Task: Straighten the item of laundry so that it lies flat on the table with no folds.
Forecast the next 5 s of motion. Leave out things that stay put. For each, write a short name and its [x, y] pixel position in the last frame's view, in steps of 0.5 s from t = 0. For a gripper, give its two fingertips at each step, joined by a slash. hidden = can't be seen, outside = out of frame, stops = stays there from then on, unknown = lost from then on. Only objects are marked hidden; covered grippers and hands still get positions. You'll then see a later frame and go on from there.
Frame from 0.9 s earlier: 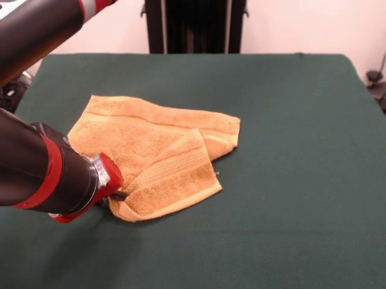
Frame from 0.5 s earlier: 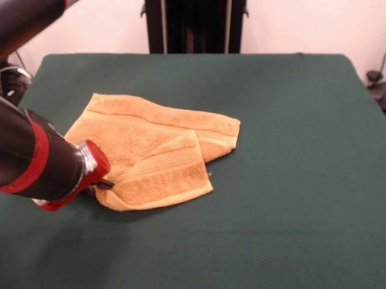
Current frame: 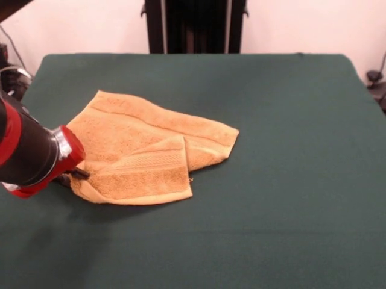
orange towel: [139, 148] [136, 148] [135, 149] [130, 154] [123, 162] [119, 171] [118, 179] [121, 186] [125, 192] [127, 199] [127, 210]
gripper: [86, 181]/[85, 182] [76, 180]/[76, 181] [76, 181]/[75, 182] [71, 192]/[70, 192] [61, 208]/[60, 208] [65, 220]/[64, 221] [70, 232]/[69, 232] [78, 243]/[77, 244] [87, 248]/[86, 249] [93, 251]/[92, 252] [104, 266]/[103, 267]

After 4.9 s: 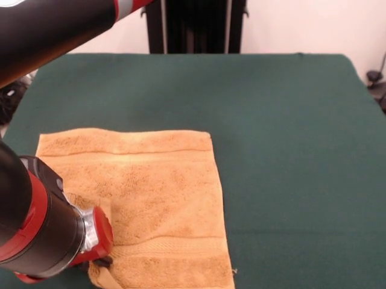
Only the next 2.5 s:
orange towel: [128, 208] [126, 215] stops
gripper: [103, 264]/[102, 265] [104, 284]/[103, 284] stops

